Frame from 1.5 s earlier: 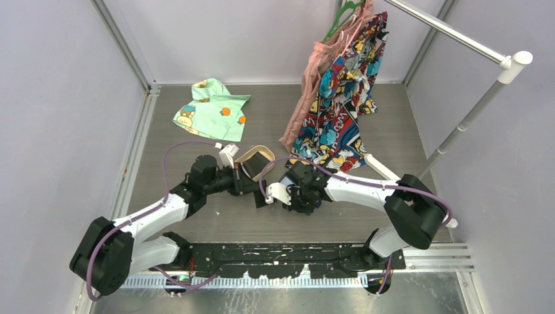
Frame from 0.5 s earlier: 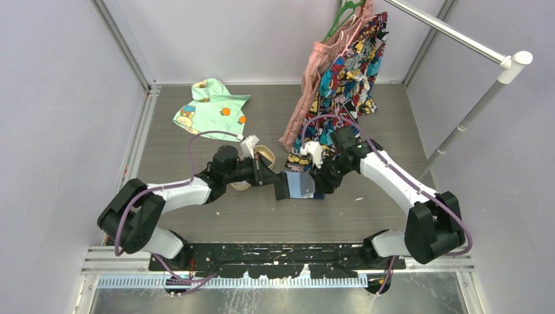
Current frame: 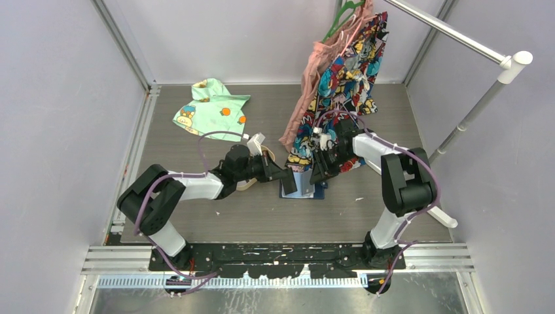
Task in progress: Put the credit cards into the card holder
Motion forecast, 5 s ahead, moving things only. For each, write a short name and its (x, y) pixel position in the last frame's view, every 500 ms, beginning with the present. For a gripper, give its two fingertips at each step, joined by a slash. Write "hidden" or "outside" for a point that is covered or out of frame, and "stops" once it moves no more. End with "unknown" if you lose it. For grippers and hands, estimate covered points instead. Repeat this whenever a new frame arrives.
black credit card: (289, 181) (293, 183) (297, 185) (297, 186) (297, 186) (299, 186) (303, 186) stops
blue card holder: (303, 186) (306, 187) (309, 188) (310, 188) stops
robot's left gripper: (287, 174)/(287, 174) (291, 174)/(292, 174) (295, 177)/(296, 176) (294, 178)/(295, 178) (294, 179)/(294, 179) (295, 180)/(295, 180) (299, 180)/(299, 180) stops
robot's right gripper: (311, 183)/(315, 182) (316, 185)/(316, 184) (318, 188)/(322, 188) (319, 189)/(324, 189) (320, 191)/(325, 190) (321, 189)/(327, 188) (328, 187)/(331, 186) stops

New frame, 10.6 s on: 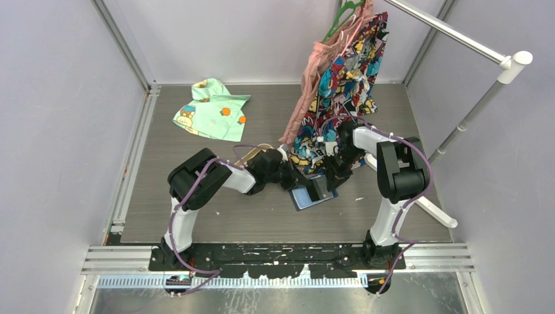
robot's right gripper: (328, 190)/(330, 190) (327, 190)/(329, 190) (324, 181)/(328, 179) (304, 197)/(304, 196) (301, 197)/(301, 197) (307, 198)/(307, 198) (315, 193)/(315, 193) (322, 190)/(323, 188) (321, 188)/(322, 185) (315, 194)/(315, 193) (317, 183)/(319, 181)

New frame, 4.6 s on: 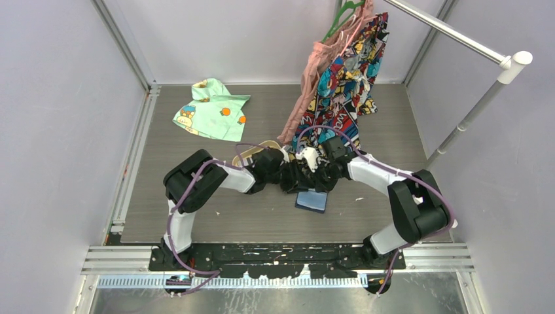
blue card holder: (313, 191) (312, 192) (311, 193) (311, 191) (311, 189) (312, 187) (312, 187) (309, 188) (299, 188) stops
robot's left gripper: (308, 190)/(313, 187) (306, 190)/(312, 187) (300, 193)/(307, 191) (303, 196)/(306, 195) (301, 201)/(302, 200) (300, 201)/(302, 200) (295, 192)/(301, 190) (262, 183)/(272, 184) (248, 182)/(259, 182) (236, 175)/(250, 174) (228, 165)/(239, 159)
robot's right gripper: (317, 190)/(317, 190) (317, 181)/(323, 173) (314, 198)/(318, 177) (313, 194)/(319, 173) (312, 190)/(319, 170) (315, 183)/(322, 170) (319, 179)/(329, 169) (331, 195)/(331, 193) (314, 207)/(314, 206) (301, 186)/(302, 173) (258, 157)/(269, 145)

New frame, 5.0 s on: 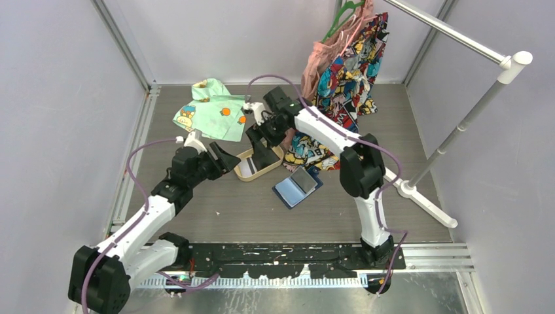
dark card with gold chip: (262, 160) (264, 160) (263, 160) (262, 160) (262, 160) (262, 161) (259, 162) (255, 163) (252, 164) stops
robot's left gripper: (228, 164)/(238, 159) (234, 170)/(242, 164) (240, 169)/(245, 166) (239, 174)/(243, 171) (239, 175)/(243, 172) (241, 171)/(245, 169) stops
robot's right gripper: (256, 158)/(268, 147) (256, 158)/(275, 150) (253, 162)/(271, 153) (256, 157)/(264, 156) (249, 158)/(251, 158) (253, 162)/(261, 161) (255, 162)/(265, 159) (253, 164)/(259, 165) (253, 162)/(257, 164) (252, 161)/(254, 162) (248, 166)/(252, 167)

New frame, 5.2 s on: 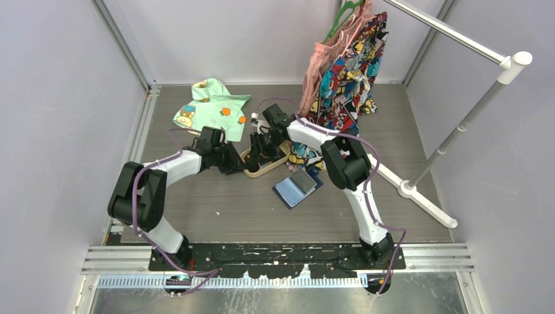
orange credit card with black stripe: hidden hidden hidden (266, 158) (267, 157) (267, 156) (266, 152) (266, 154) (269, 165) (271, 171) (271, 170)
robot's left gripper: (244, 170)/(248, 167) (242, 166)/(247, 162) (240, 161)/(245, 158) (239, 160)/(245, 157) (239, 161)/(244, 158) (238, 162)/(244, 158) (237, 161)/(243, 158) (235, 160)/(243, 155) (249, 162)/(252, 164) (254, 163)/(257, 165) (255, 162)/(257, 163)
robot's right gripper: (249, 167)/(254, 167) (253, 167)/(254, 167) (254, 164)/(258, 165) (255, 160)/(259, 161) (260, 159)/(264, 160) (263, 158)/(266, 159) (269, 156)/(269, 156) (266, 158)/(266, 158) (273, 173)/(273, 173) stops

